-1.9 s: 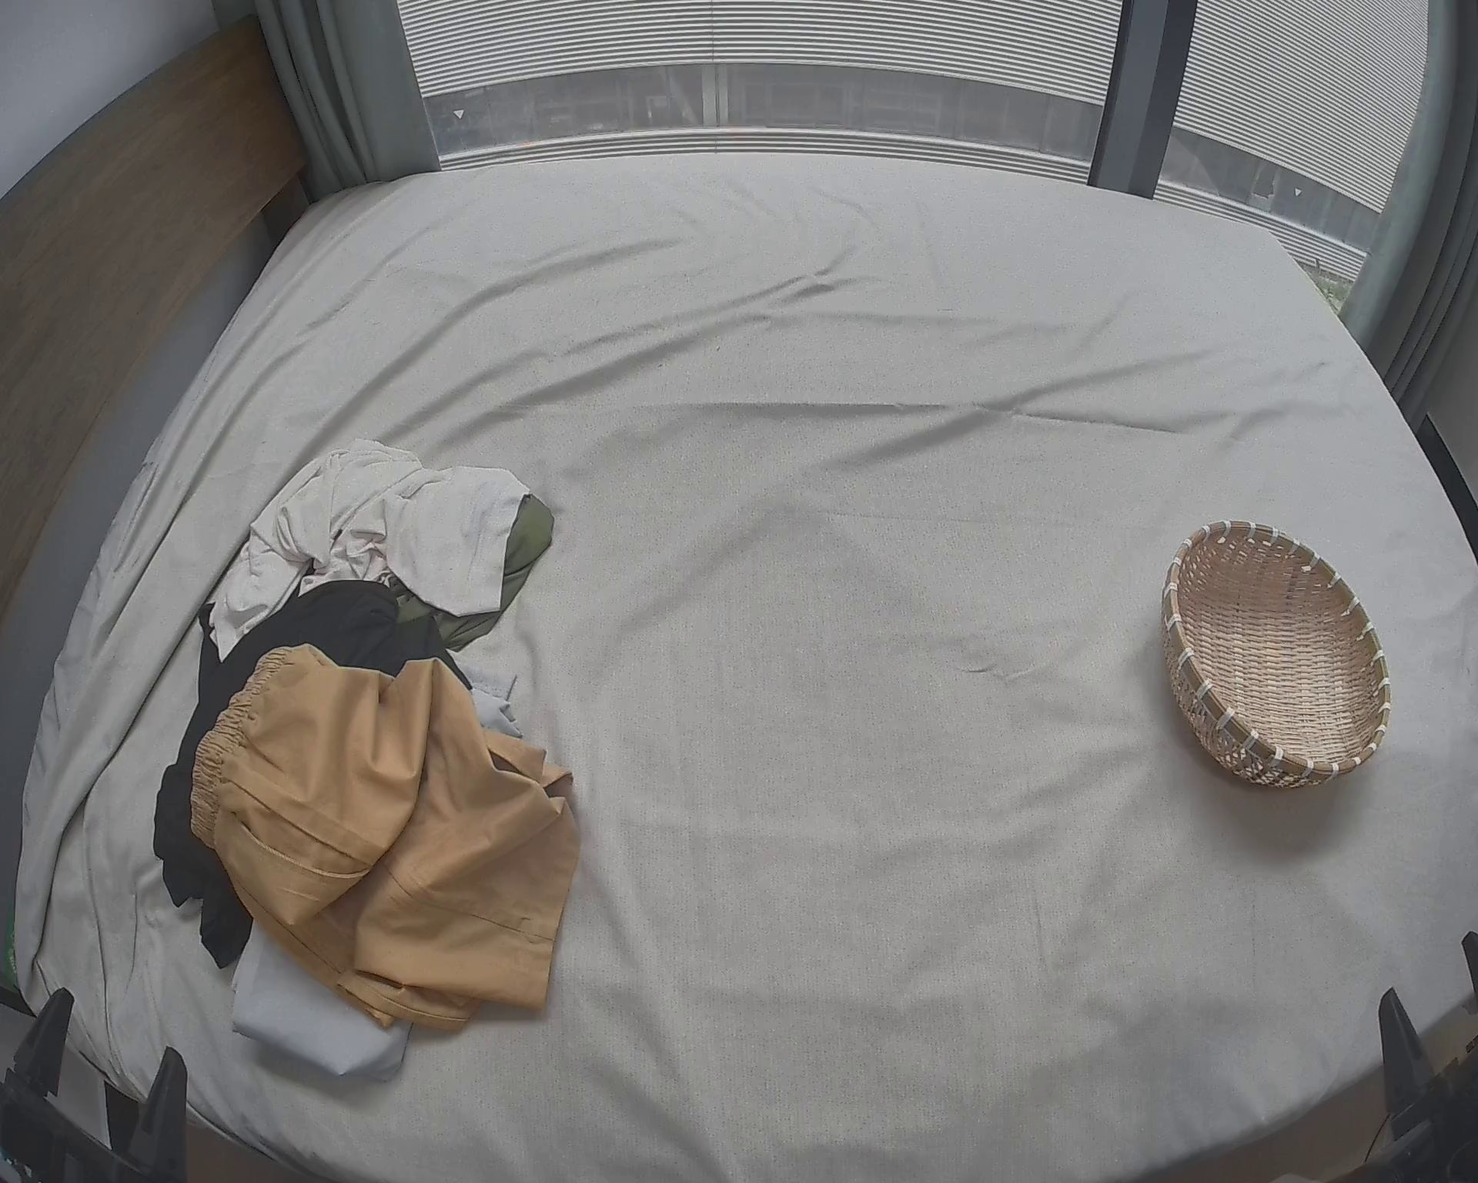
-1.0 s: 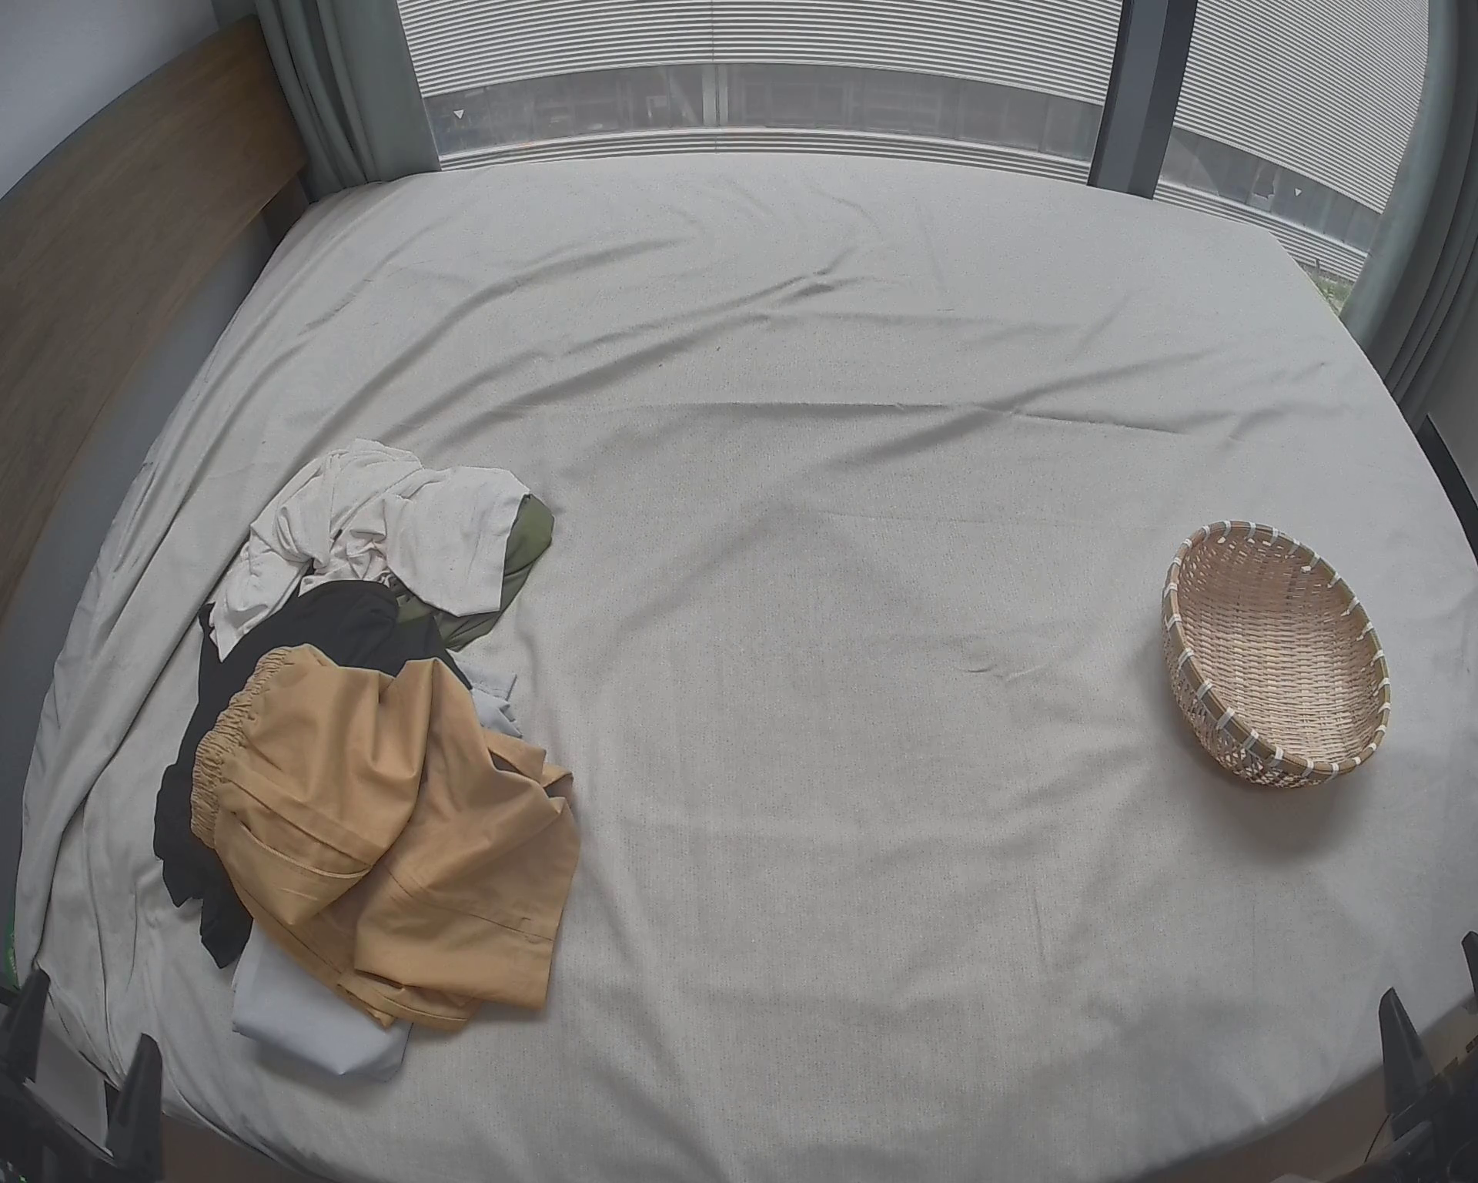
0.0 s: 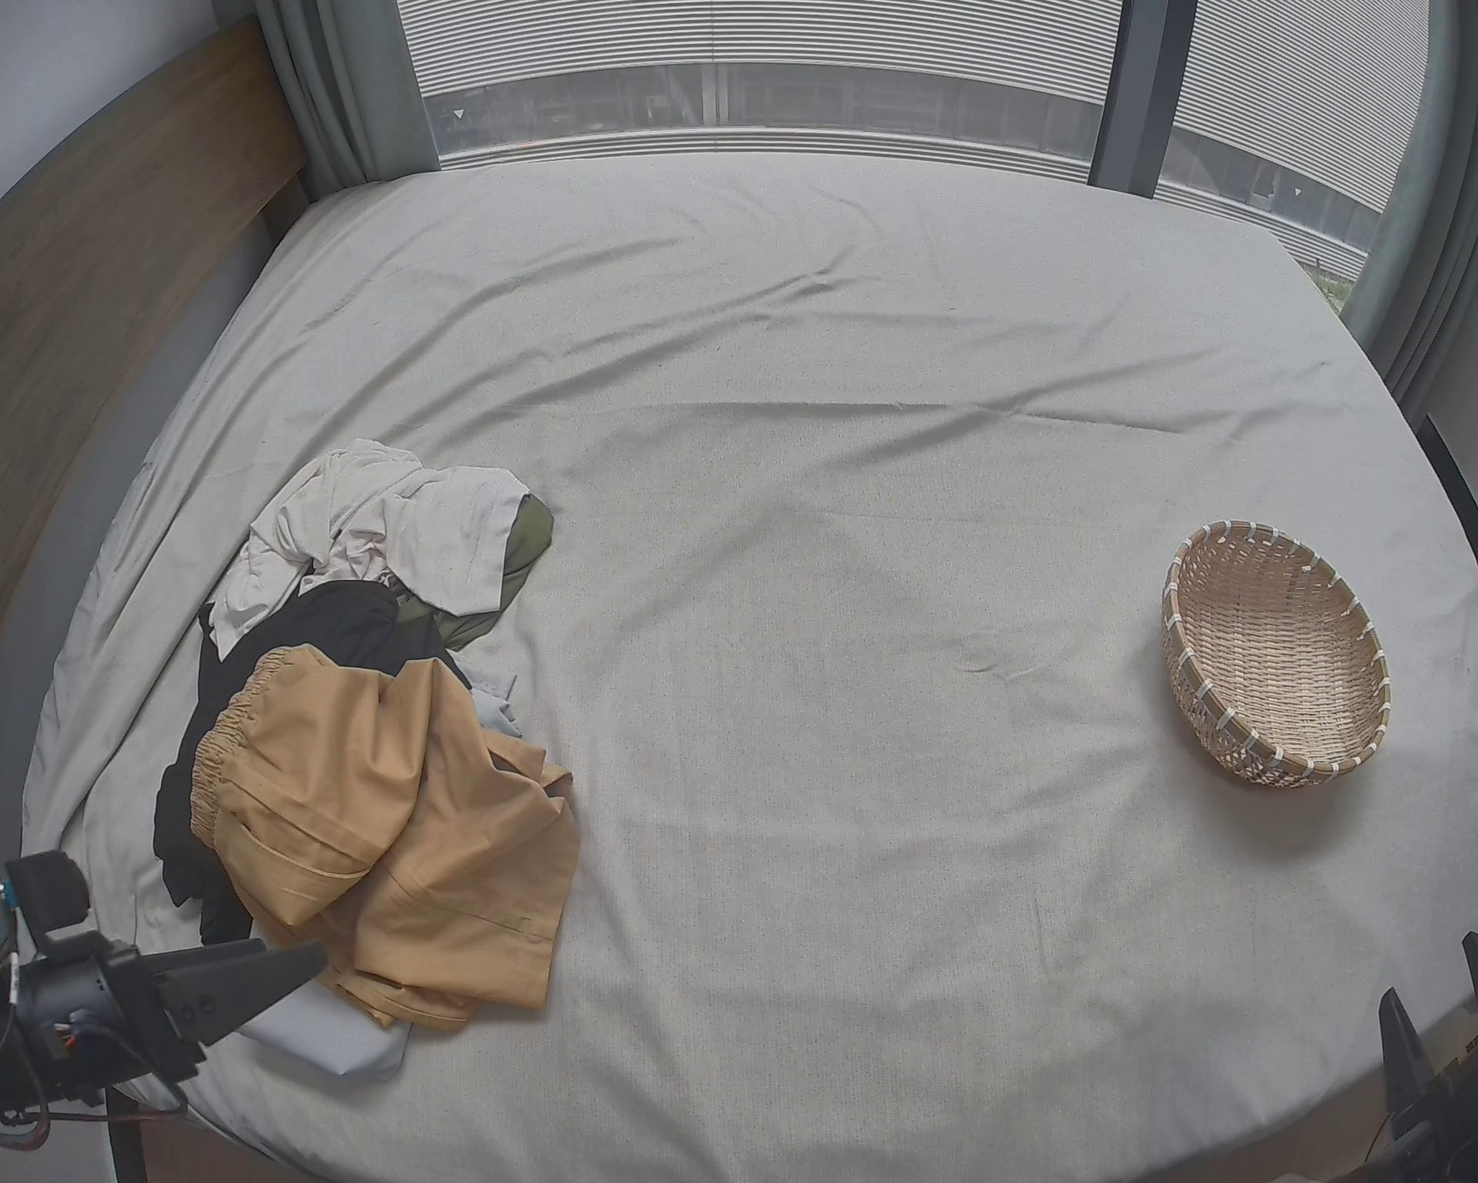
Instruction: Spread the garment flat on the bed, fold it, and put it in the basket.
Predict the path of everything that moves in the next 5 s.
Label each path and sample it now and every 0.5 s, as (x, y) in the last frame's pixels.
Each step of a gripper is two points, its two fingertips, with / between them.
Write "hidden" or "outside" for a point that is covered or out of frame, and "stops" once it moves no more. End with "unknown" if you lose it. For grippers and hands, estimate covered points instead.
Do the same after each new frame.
tan drawstring shorts: (390, 836) (390, 836) (390, 836) (390, 836) (390, 836) (390, 835) (394, 836) (408, 820) (450, 790) (550, 772) (663, 783)
robot's left gripper: (269, 940)/(326, 944) (357, 968)/(435, 953) (385, 1019)/(471, 1004) (413, 1024)/(502, 1015) (423, 1030)/(512, 1024) (437, 968)/(522, 960) (463, 973)/(504, 967) (530, 929)/(536, 927) (647, 808)/(654, 806) (779, 799)/(787, 798) (915, 785)/(924, 784)

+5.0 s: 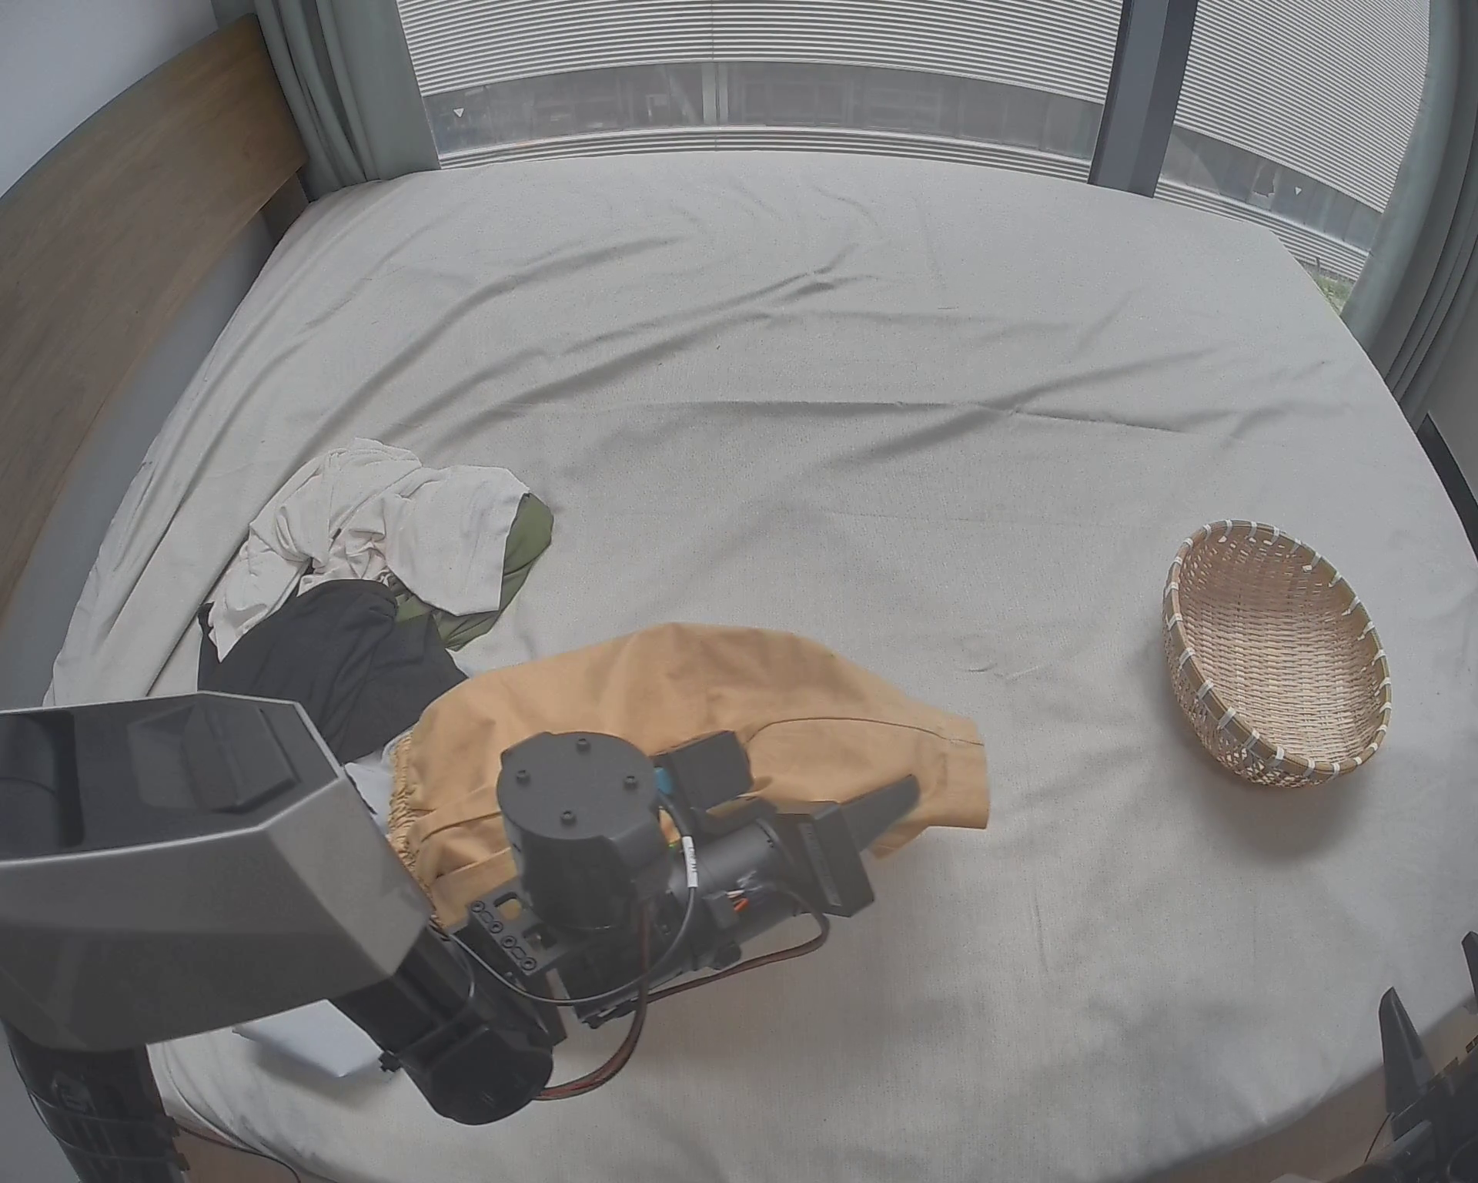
tan drawstring shorts: (663, 783) (753, 799) (754, 824) (759, 841) stops
robot's left gripper: (915, 785)/(924, 784) (1012, 811)/(1021, 811) (946, 862)/(1057, 869) (839, 965)/(953, 988) (600, 891)/(699, 888) (461, 878)/(546, 868) (470, 918)/(559, 914) (521, 922)/(616, 928) (540, 901)/(640, 923) (560, 876)/(660, 897) (587, 831)/(592, 832)

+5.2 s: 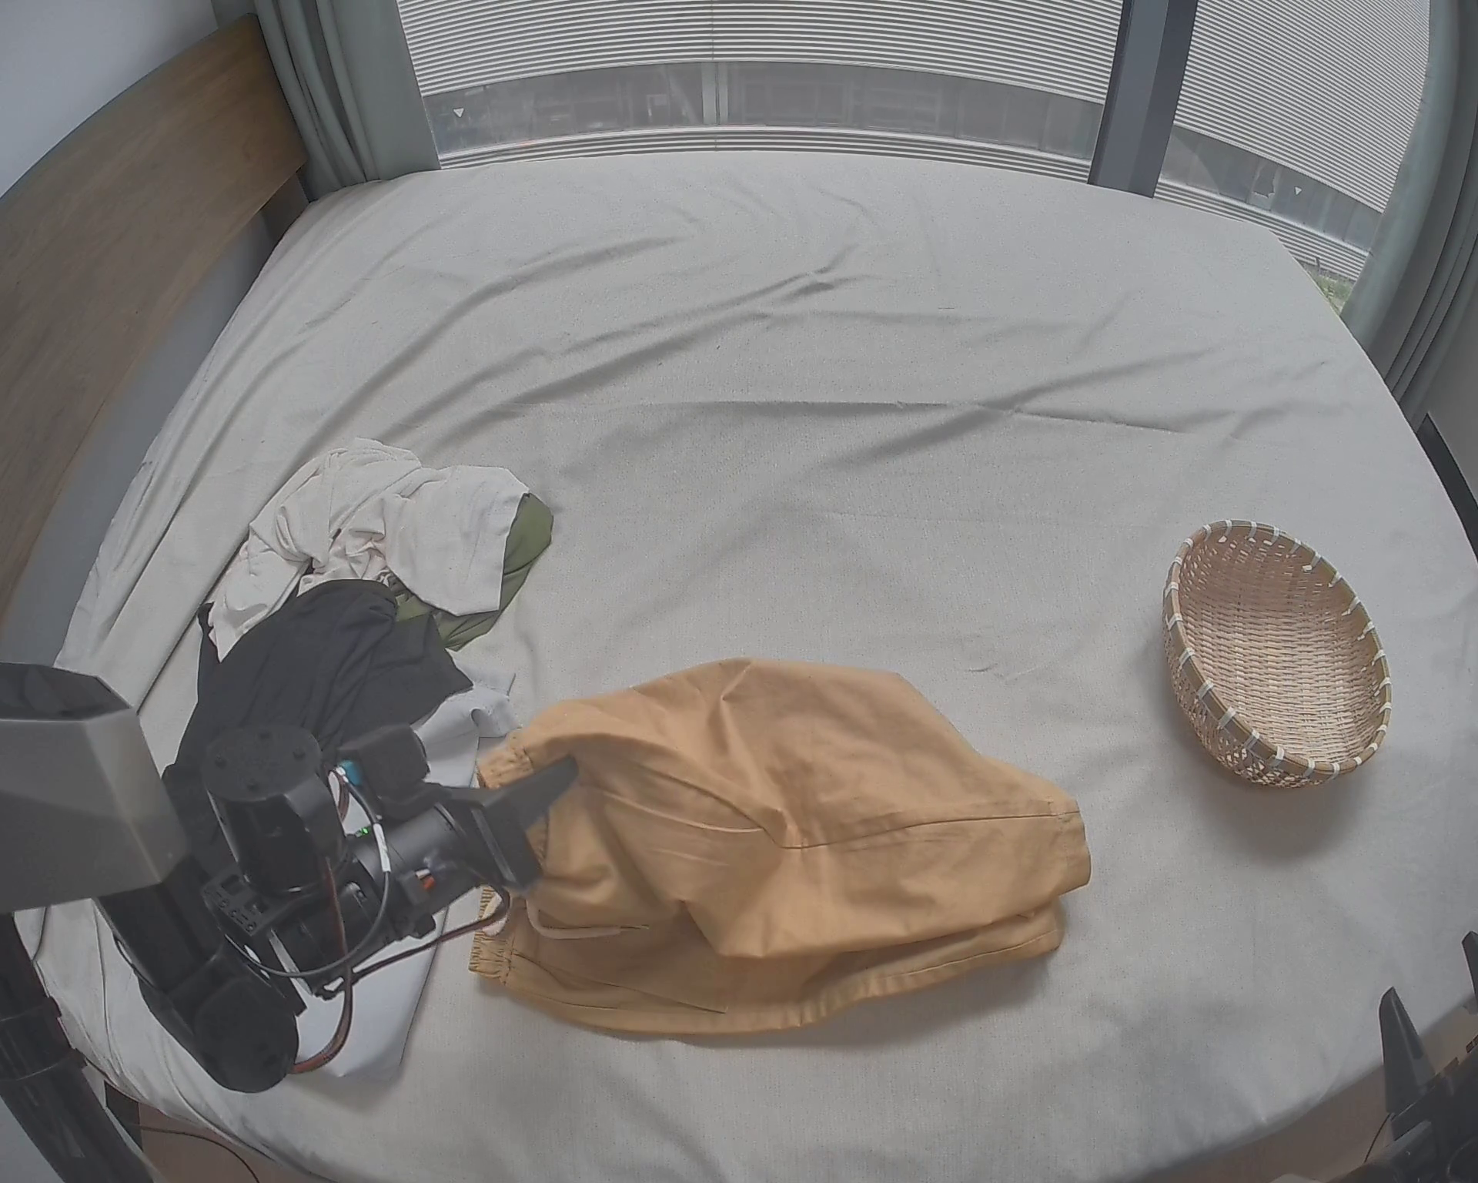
tan drawstring shorts: (760, 843) (742, 832) stops
robot's left gripper: (559, 747)/(564, 747) (515, 653)/(521, 652) (510, 654)/(515, 653) (507, 673)/(512, 673) (508, 681)/(513, 680) (507, 681)/(512, 680) (481, 681)/(486, 680) stops
robot's right gripper: (1396, 984)/(1471, 932) (1415, 965)/outside (1474, 863)/outside (1360, 703)/(1382, 727) (1187, 705)/(1238, 734) (1104, 772)/(1166, 795) (1057, 787)/(1121, 807) (1024, 811)/(1084, 832) (1018, 813)/(1077, 833) (1003, 813)/(1062, 831) (1007, 779)/(1063, 793)

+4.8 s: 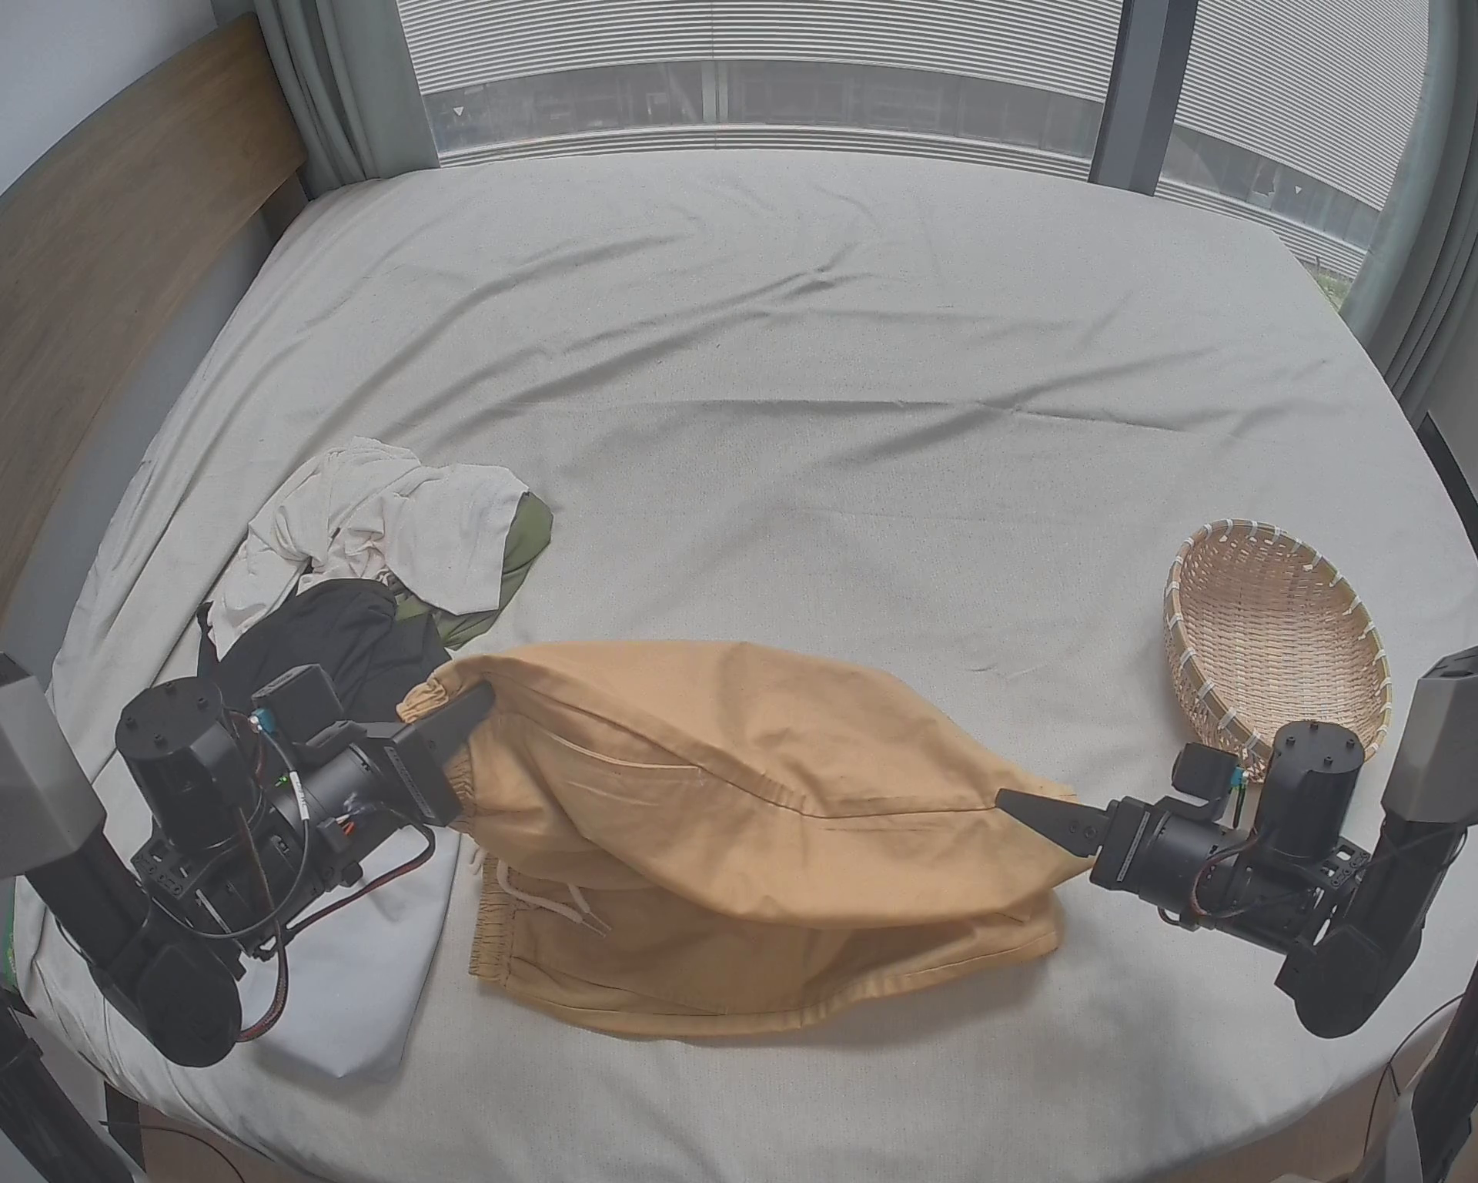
tan drawstring shorts: (732, 832) (732, 832) (732, 832) (732, 831) (732, 830) (732, 827) (731, 824) (727, 823) (727, 823) (734, 811) (765, 778)
robot's left gripper: (483, 690)/(488, 689) (481, 689)/(487, 688) (483, 687)/(489, 687) (481, 686)/(486, 685) (482, 677)/(488, 676) (480, 674)/(486, 674) (474, 654)/(479, 654) (471, 655)/(476, 654) (471, 656)/(477, 656) (484, 631)/(489, 631) (488, 593)/(492, 594)
robot's right gripper: (1005, 786)/(1062, 802) (1008, 774)/(1063, 789) (991, 774)/(1046, 791) (987, 762)/(1039, 774) (958, 789)/(1011, 795) (991, 782)/(994, 782) (1015, 813)/(1018, 813) (967, 781)/(1020, 788) (985, 786)/(995, 788) (1027, 733)/(1030, 733) (1165, 641)/(1166, 642)

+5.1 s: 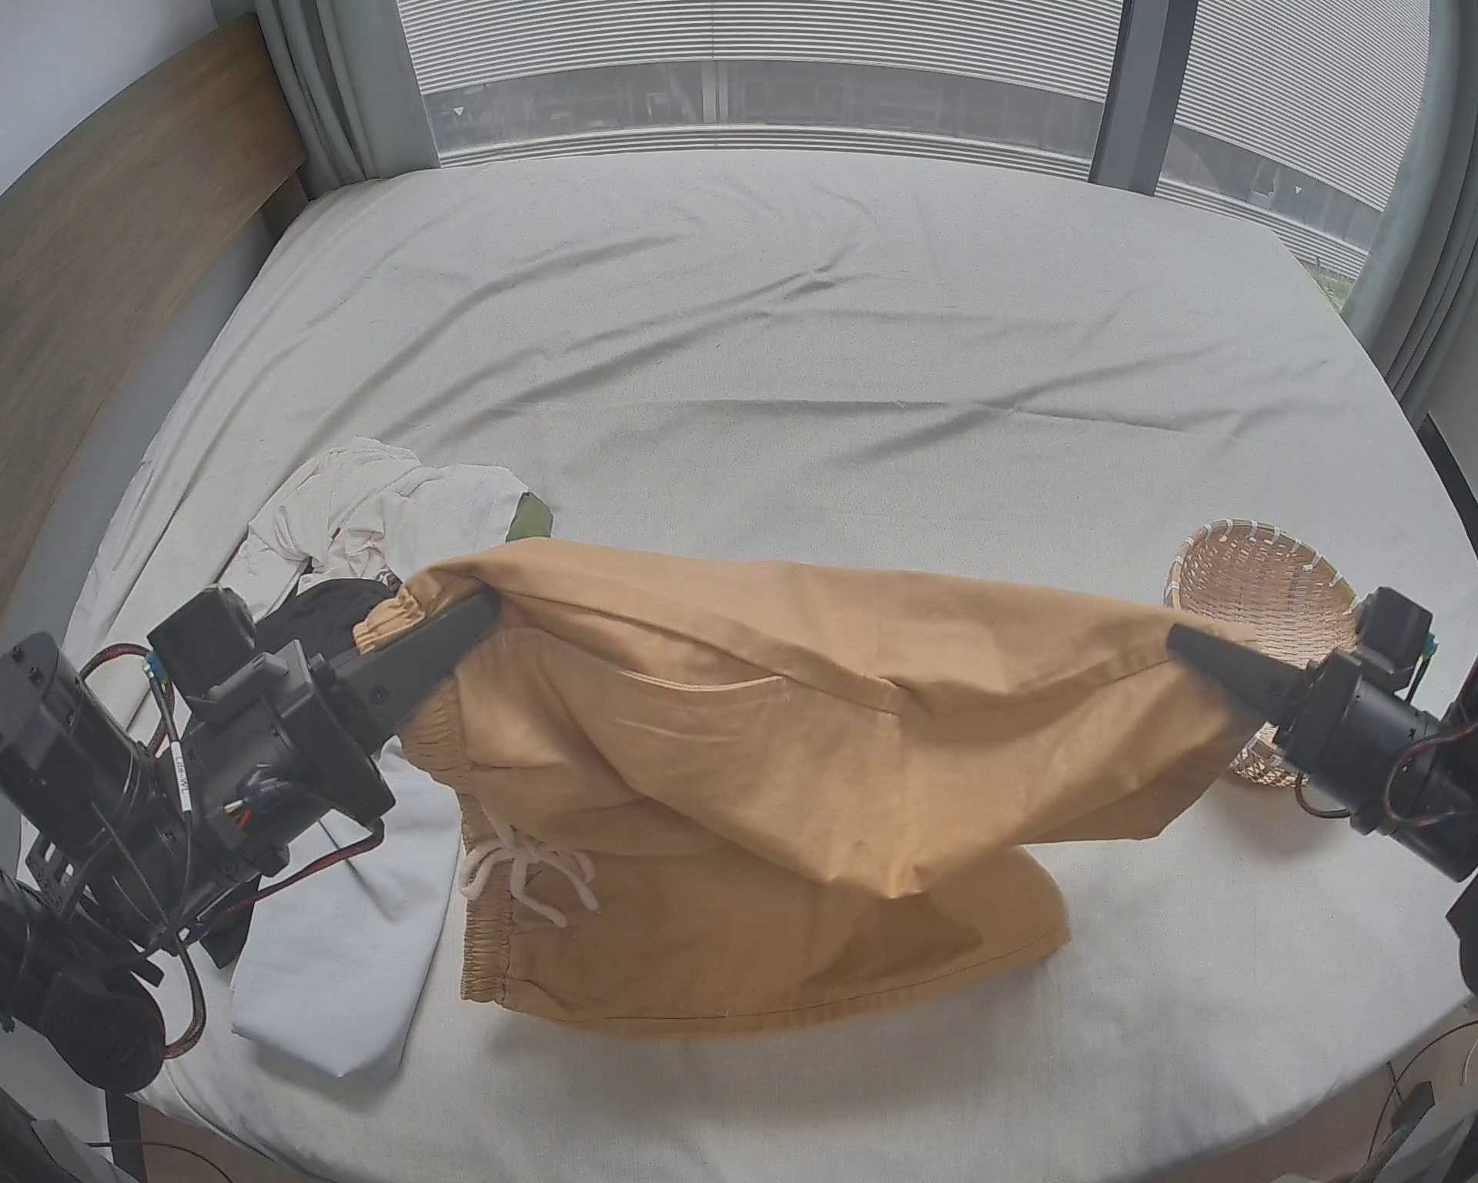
tan drawstring shorts: (771, 772) (781, 747) (781, 735) (782, 722) (784, 709) (783, 699) (772, 706) (761, 713) (746, 749) stops
robot's left gripper: (482, 597)/(486, 599) (419, 582)/(422, 582) (402, 584)/(405, 585) (412, 525)/(414, 524) (451, 517)/(455, 515) (498, 493)/(502, 490) (519, 464)/(523, 461) (496, 478)/(553, 440) (472, 518)/(538, 467) (413, 615)/(483, 569) (462, 715)/(538, 687)
robot's right gripper: (1190, 612)/(1191, 613) (1300, 490)/(1300, 493) (1312, 492)/(1312, 495) (1267, 471)/(1268, 474) (1189, 452)/(1190, 454) (1138, 431)/(1139, 434) (1102, 415)/(1104, 417) (1091, 410)/(1110, 432) (1081, 536)/(1117, 569) (1065, 710)/(1112, 723) (1053, 838)/(1107, 843)

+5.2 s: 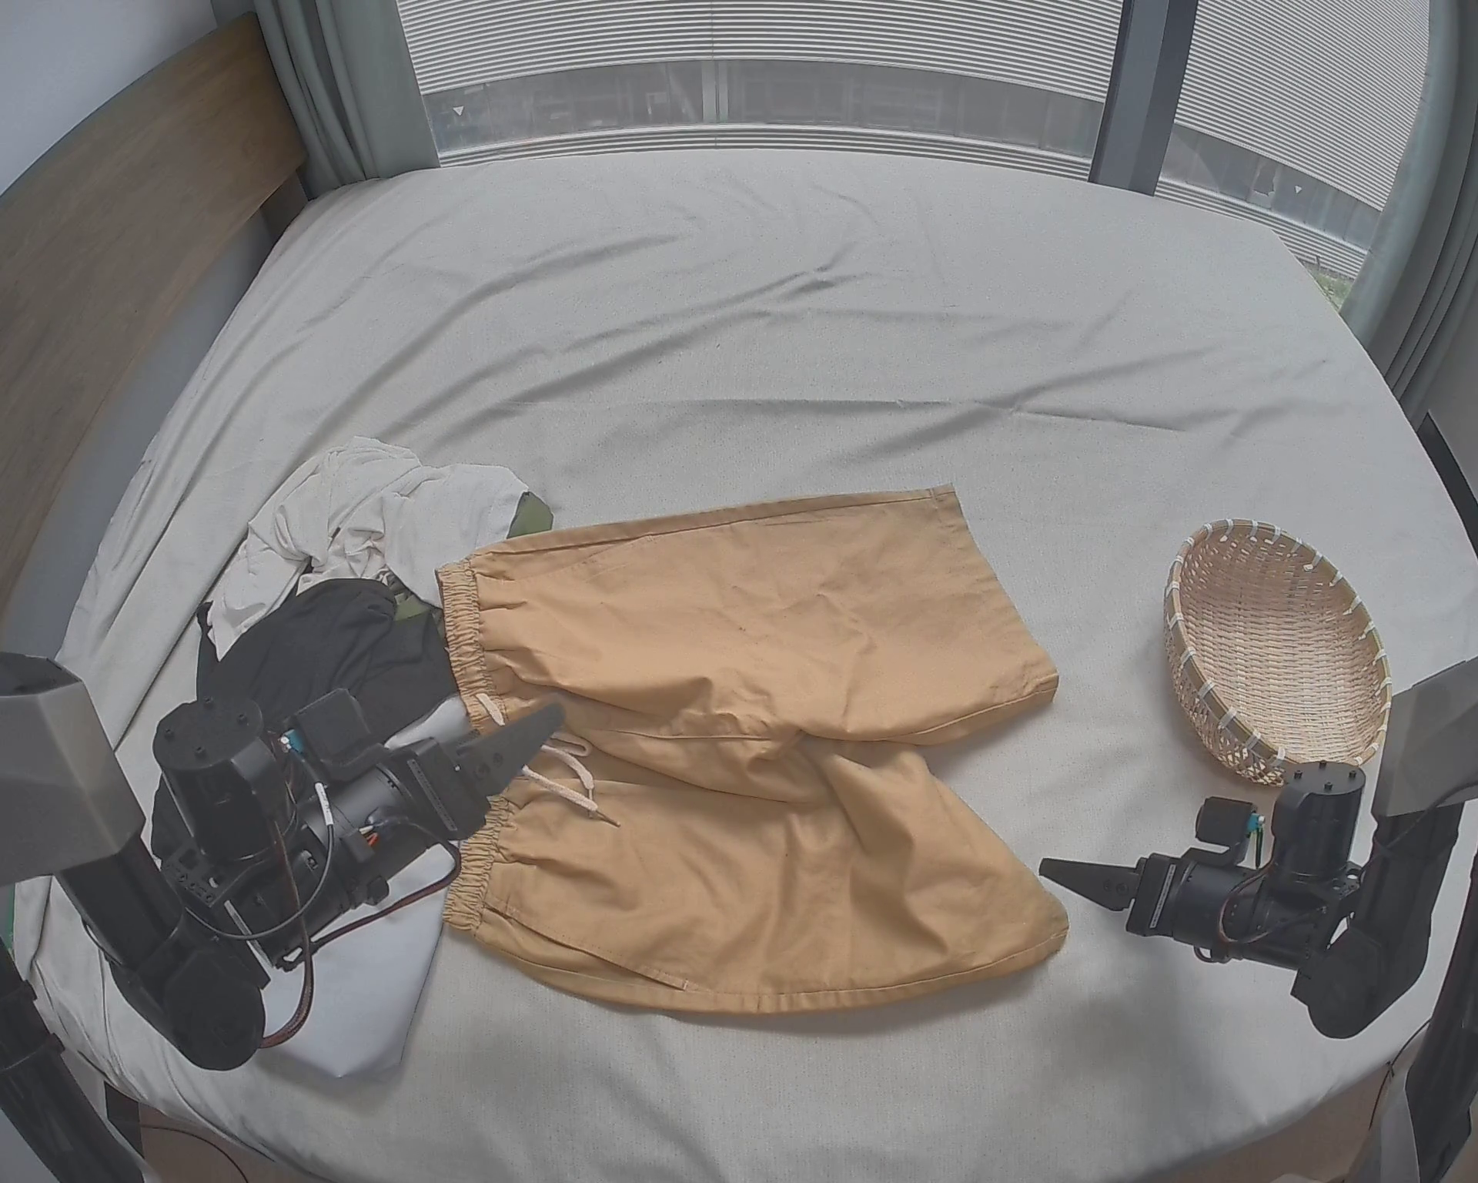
robot's left gripper: (483, 737)/(562, 714) (499, 757)/(581, 738) (498, 764)/(581, 747) (498, 767)/(580, 749) (496, 772)/(579, 755) (503, 772)/(587, 757) stops
robot's right gripper: (1045, 865)/(1104, 871) (1021, 906)/(1082, 909) (1043, 933)/(1046, 933) (1004, 981)/(1007, 980) (954, 1023)/(957, 1021) (991, 911)/(1002, 908) (920, 859)/(992, 851) (922, 872)/(926, 871) (957, 846)/(961, 845) (944, 837)/(947, 836) (866, 924)/(884, 916)

